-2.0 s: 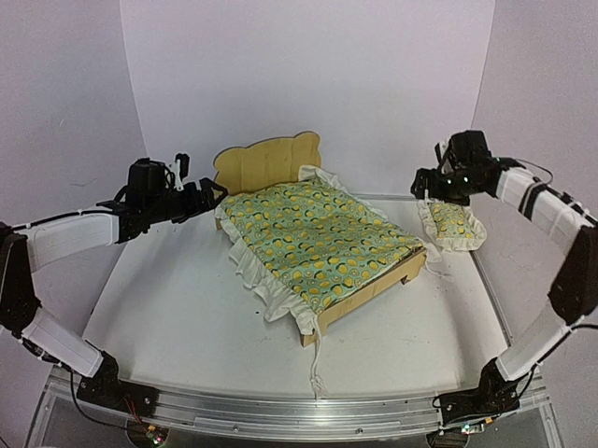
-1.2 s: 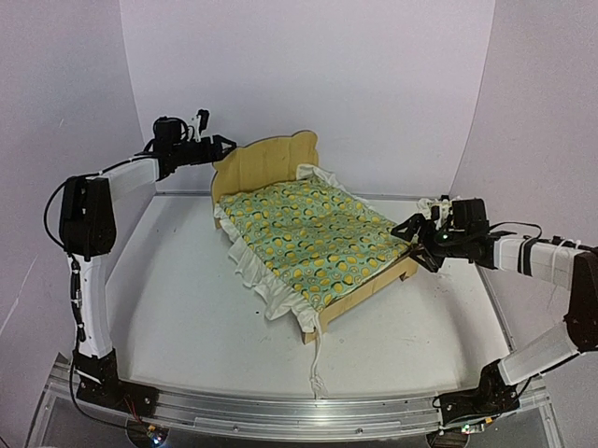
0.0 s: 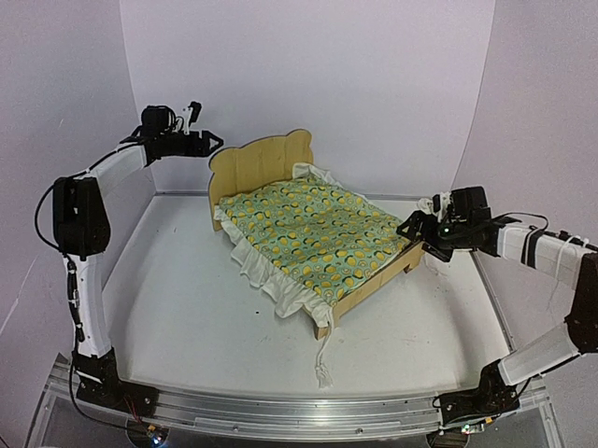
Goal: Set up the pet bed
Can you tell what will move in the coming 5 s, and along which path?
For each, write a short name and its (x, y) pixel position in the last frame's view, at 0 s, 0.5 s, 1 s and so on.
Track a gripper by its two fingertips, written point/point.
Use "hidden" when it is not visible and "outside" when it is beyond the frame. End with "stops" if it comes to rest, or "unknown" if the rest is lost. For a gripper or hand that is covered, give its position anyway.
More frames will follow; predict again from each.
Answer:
wooden pet bed frame: (312, 230) (313, 232) (291, 243) (282, 243) (273, 243) stops
lemon-print ruffled mattress: (313, 240) (313, 244) (304, 253) (295, 250) (286, 247) stops
robot's left gripper: (206, 143)/(224, 143) (225, 172)/(227, 173) (195, 202)/(198, 203) (132, 208)/(160, 202) (233, 200)/(260, 215) (337, 294)/(347, 314) (335, 287)/(335, 288) (317, 261)/(317, 262) stops
robot's right gripper: (398, 230)/(423, 246) (397, 238)/(422, 254) (380, 243)/(403, 260) (360, 226)/(384, 236) (409, 226)/(438, 231) (403, 252)/(428, 257) (379, 281)/(389, 278) (364, 300)/(370, 297) (341, 297)/(345, 294) (332, 324)/(342, 318) (346, 348)/(356, 343)

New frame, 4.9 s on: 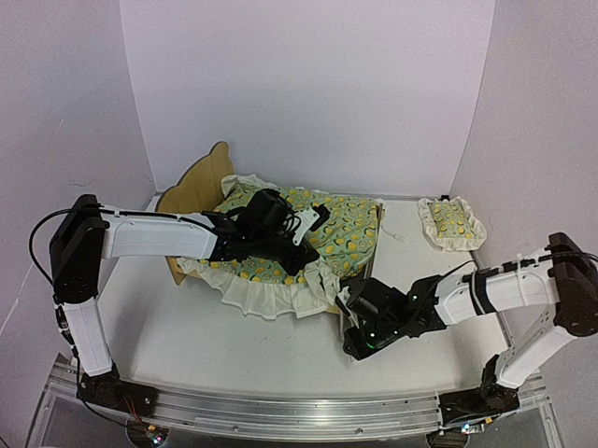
robot's left gripper: (317, 257)/(317, 257) (318, 258)/(318, 258) (318, 258)/(318, 258) (318, 258)/(318, 258) (318, 258)/(318, 258) (318, 258)/(319, 258) (319, 258)/(319, 258) (319, 257)/(319, 258) (310, 250)/(310, 250) (308, 246)/(308, 247) (304, 244)/(304, 244)
robot's right gripper: (345, 350)/(355, 345) (338, 344)/(349, 338) (339, 341)/(348, 337) (337, 344)/(344, 340) (331, 330)/(345, 325) (327, 332)/(338, 330) (327, 335)/(337, 332) (329, 335)/(330, 334) (317, 314)/(318, 314) (326, 278)/(326, 278) (320, 268)/(321, 268)

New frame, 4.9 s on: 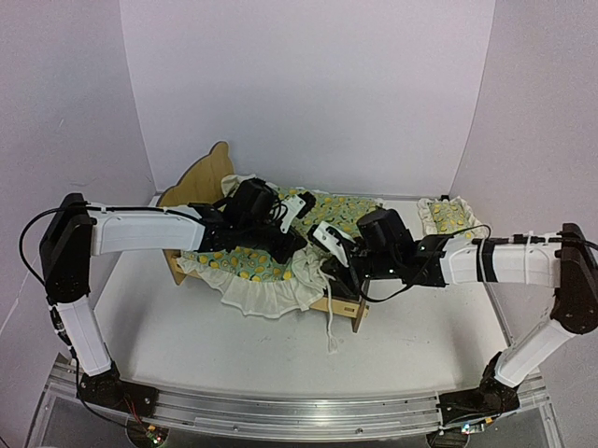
robot's left gripper: (304, 244)/(305, 244) (304, 244)/(304, 245) (304, 245)/(305, 245) (305, 245)/(305, 246) (306, 246)/(307, 246) (307, 246)/(307, 246) (307, 246)/(307, 246) (308, 247)/(308, 247) (307, 249)/(307, 249) (306, 246)/(307, 247) (297, 232)/(297, 232)
robot's right gripper: (323, 269)/(323, 268) (325, 278)/(326, 278) (335, 273)/(335, 273) (332, 289)/(332, 289) (334, 296)/(350, 290) (339, 288)/(355, 285) (345, 296)/(346, 295) (324, 294)/(324, 294) (332, 297)/(332, 296) (335, 274)/(335, 274) (334, 293)/(335, 293)

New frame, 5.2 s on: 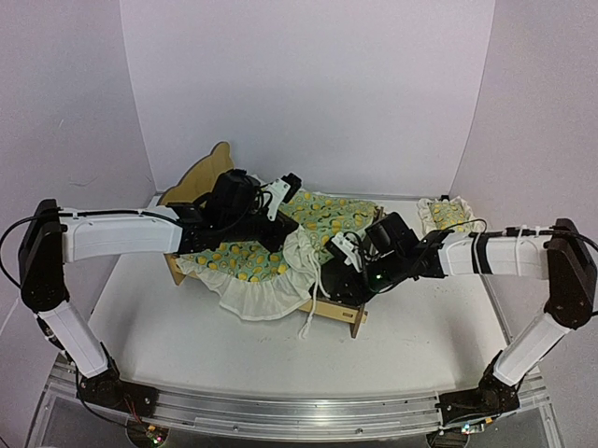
robot's left gripper: (296, 226)/(296, 226) (296, 227)/(296, 227) (297, 227)/(297, 227) (298, 228)/(298, 228) (298, 228)/(298, 228) (299, 229)/(299, 229) (302, 229)/(302, 229) (303, 229)/(303, 229) (303, 237)/(303, 237) (304, 248)/(304, 248) (305, 253)/(305, 253)
robot's right gripper: (334, 296)/(334, 295) (331, 294)/(332, 294) (327, 302)/(327, 302) (327, 305)/(338, 298) (327, 298)/(333, 293) (330, 320)/(338, 297) (328, 324)/(334, 304) (323, 331)/(328, 313) (309, 335)/(319, 316) (314, 324)/(331, 302) (326, 321)/(336, 307)

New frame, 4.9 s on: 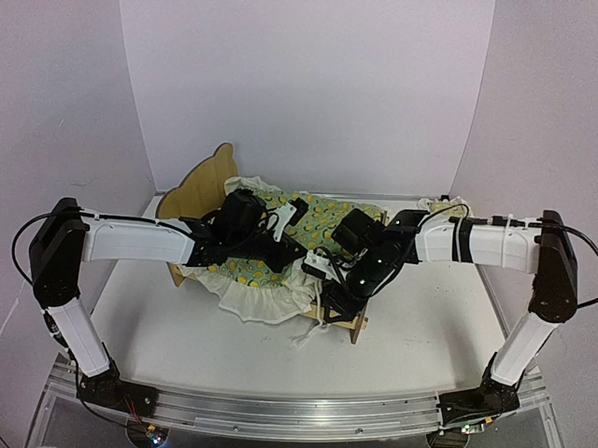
lemon-print ruffled mattress: (282, 246) (282, 246) (284, 240) (279, 234) (279, 234) (279, 234) (282, 241) stops
robot's left gripper: (305, 252)/(305, 252) (297, 252)/(308, 260) (258, 289)/(270, 306) (293, 313)/(299, 320) (301, 297)/(313, 307) (312, 303)/(313, 304) (319, 335)/(319, 336) (318, 349)/(318, 350) (321, 351)/(322, 352) (325, 354)/(325, 354) (324, 361)/(325, 362)
robot's right gripper: (326, 320)/(338, 305) (323, 315)/(325, 312) (320, 309)/(322, 306) (315, 299)/(316, 297) (314, 297)/(316, 295) (314, 296)/(316, 294) (312, 311)/(314, 308) (321, 291)/(342, 285) (312, 289)/(326, 286) (321, 300)/(321, 300) (350, 311)/(350, 311)

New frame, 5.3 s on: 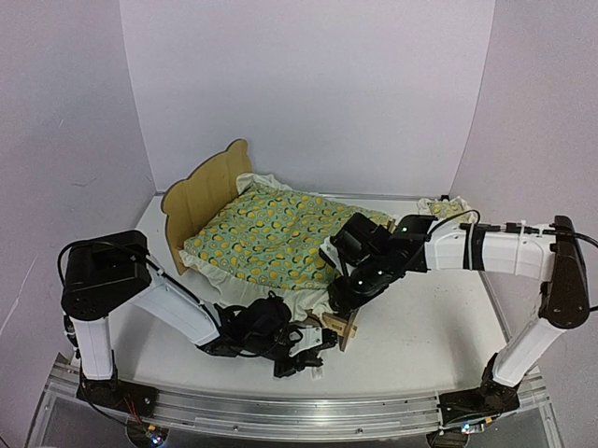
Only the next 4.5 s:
robot's left gripper: (321, 364)/(321, 364) (323, 364)/(323, 364) (310, 339)/(316, 370) (264, 309)/(280, 328) (199, 260)/(227, 240) (193, 256)/(204, 248) (177, 233)/(178, 232) (170, 240)/(188, 234) (257, 258)/(277, 266) (303, 278)/(321, 295)
robot's right gripper: (332, 306)/(351, 296) (364, 278)/(388, 275) (356, 273)/(391, 270) (355, 273)/(390, 269) (355, 279)/(380, 279) (356, 286)/(375, 289) (367, 281)/(368, 281) (358, 278)/(380, 274) (333, 286)/(343, 282) (334, 290)/(347, 286)

